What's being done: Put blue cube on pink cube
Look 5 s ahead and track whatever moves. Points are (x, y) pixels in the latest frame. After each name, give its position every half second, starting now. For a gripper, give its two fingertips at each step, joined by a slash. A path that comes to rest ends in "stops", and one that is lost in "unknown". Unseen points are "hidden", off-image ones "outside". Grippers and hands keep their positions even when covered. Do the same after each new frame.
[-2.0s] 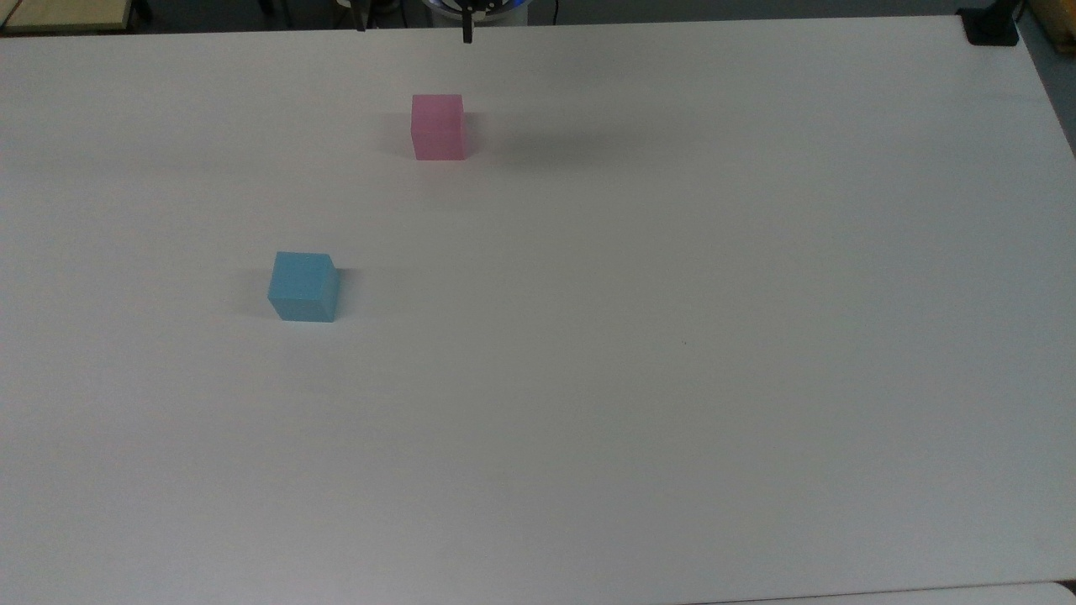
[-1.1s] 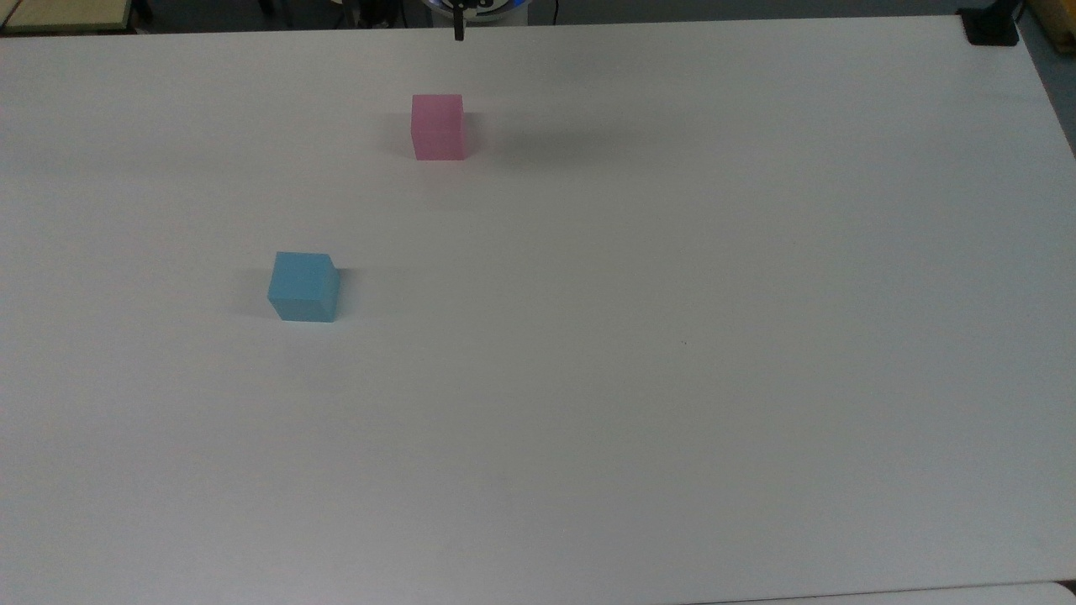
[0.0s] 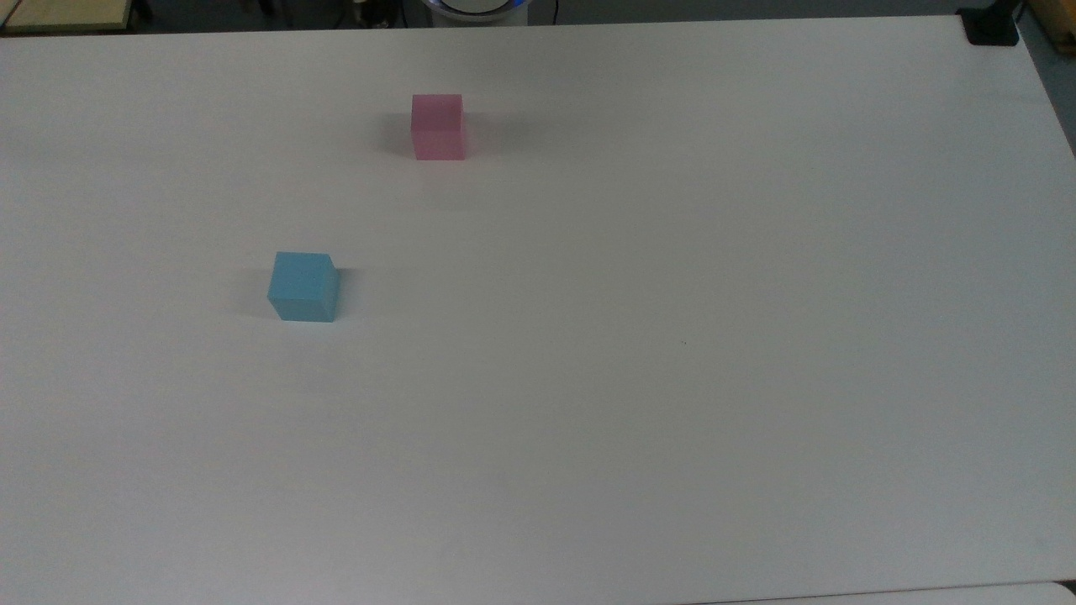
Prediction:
blue cube: (304, 287) (304, 287) (304, 287) (304, 287) (304, 287) (304, 287) (307, 289) (301, 292) (260, 198) (268, 134) (354, 39)
gripper: (250, 11)/(345, 21) (202, 48)/(297, 58) (202, 97)/(294, 107) (239, 213)/(319, 226) (267, 265)/(341, 277) (261, 271)/(333, 284) (284, 293)/(343, 302) (288, 296)/(333, 303) (239, 200)/(293, 209) (232, 150)/(288, 159) (329, 45)/(383, 48)

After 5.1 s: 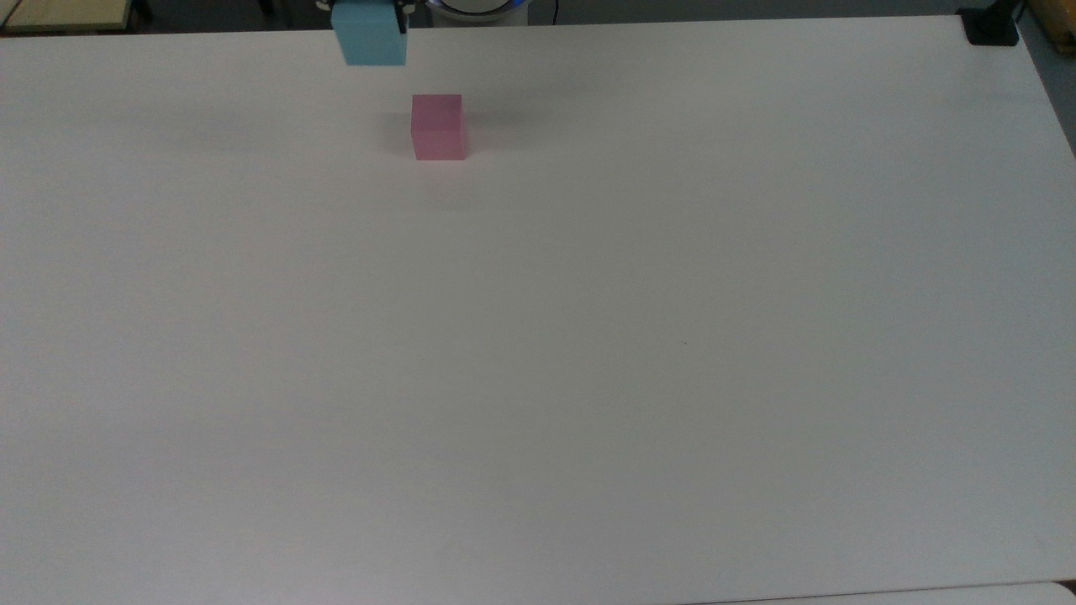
blue cube: (368, 24) (424, 23) (441, 62) (439, 86) (425, 89) (424, 94) (428, 96) stops
gripper: (347, 33)/(400, 34) (410, 37)/(459, 30) (420, 79)/(466, 73) (423, 102)/(467, 99) (404, 102)/(449, 103) (404, 107)/(448, 110) (407, 106)/(450, 110) (412, 106)/(456, 109) (399, 97)/(468, 103) (381, 25)/(460, 33) outside/(469, 5)

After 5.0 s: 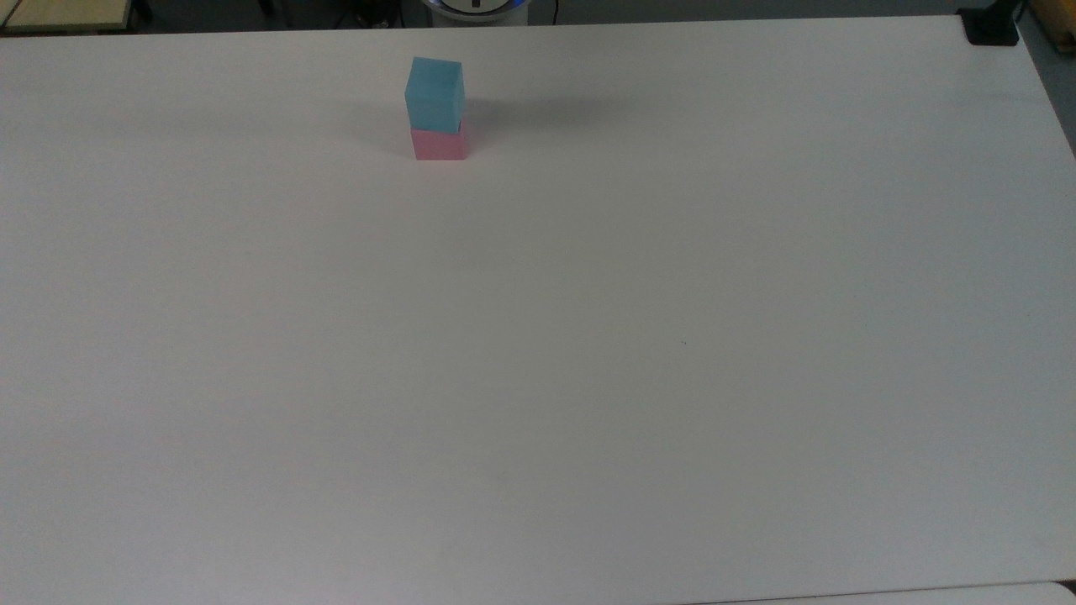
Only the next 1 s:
gripper: outside/(469, 5) (390, 24)/(485, 31) (394, 30)/(489, 41)

